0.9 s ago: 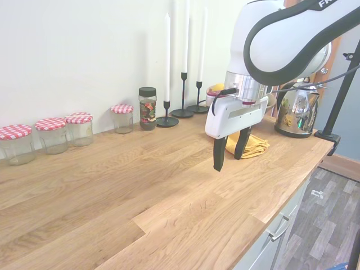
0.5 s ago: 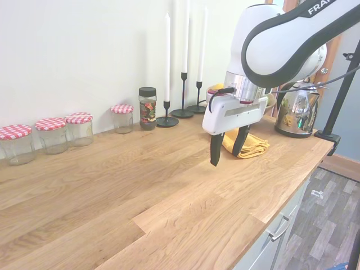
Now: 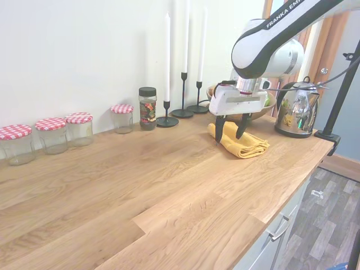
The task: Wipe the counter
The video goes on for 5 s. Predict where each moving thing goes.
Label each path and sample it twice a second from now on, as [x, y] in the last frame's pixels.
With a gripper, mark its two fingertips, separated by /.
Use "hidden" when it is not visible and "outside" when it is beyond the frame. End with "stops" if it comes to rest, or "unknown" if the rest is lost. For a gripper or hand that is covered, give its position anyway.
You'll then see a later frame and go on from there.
folded yellow cloth: [238, 140] [241, 139] [242, 138] [241, 138] [241, 138] [238, 139] [234, 139] [230, 140] [208, 148] [184, 160] [167, 173]
robot gripper: [218, 142]/[237, 138] [228, 135]/[247, 134] [230, 137]/[248, 136] [227, 140]/[246, 137] [229, 140]/[244, 138] [228, 140]/[240, 138] [227, 141]/[235, 139] [226, 141]/[230, 139] [203, 150]/[207, 148] [179, 162]/[184, 159] [162, 175]/[166, 172]

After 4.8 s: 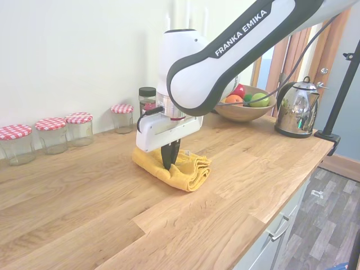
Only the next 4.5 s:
folded yellow cloth: [172, 167] [161, 179] [151, 191] [163, 178] [181, 160] [208, 144] [222, 138] [226, 137] stops
robot gripper: [168, 169]/[172, 166] [156, 181]/[161, 177] [145, 193]/[149, 189] [157, 181]/[162, 177] [176, 162]/[181, 159] [203, 145]/[207, 144] [218, 139]/[222, 137] [222, 138]/[227, 136] [220, 138]/[230, 137] [219, 138]/[232, 137]

